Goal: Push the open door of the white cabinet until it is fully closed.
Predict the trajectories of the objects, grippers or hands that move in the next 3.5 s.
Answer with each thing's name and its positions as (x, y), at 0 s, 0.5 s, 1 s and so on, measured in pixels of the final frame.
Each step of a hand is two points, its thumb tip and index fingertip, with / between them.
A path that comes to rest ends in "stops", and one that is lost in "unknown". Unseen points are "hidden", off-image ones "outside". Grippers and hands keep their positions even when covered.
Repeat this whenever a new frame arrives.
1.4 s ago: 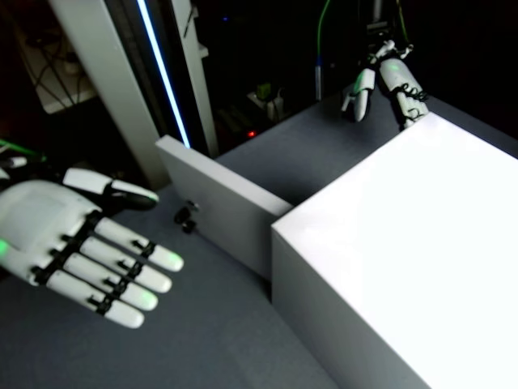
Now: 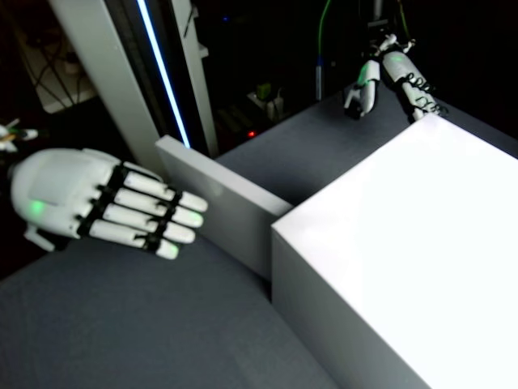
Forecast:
white cabinet door: (230, 214) (247, 205) (264, 197) (287, 193) (302, 190) hidden hidden hidden
left robot hand: (163, 185)/(206, 206) (180, 173)/(226, 190) (196, 162)/(246, 178) (215, 152)/(270, 165) (234, 148)/(291, 158) (249, 155)/(307, 164) (265, 161)/(324, 171) (274, 165)/(334, 174)
right robot hand: (356, 116)/(420, 123) (356, 116)/(422, 122) (355, 116)/(424, 122) (356, 115)/(425, 121) (357, 115)/(426, 121) (358, 114)/(428, 121) stops

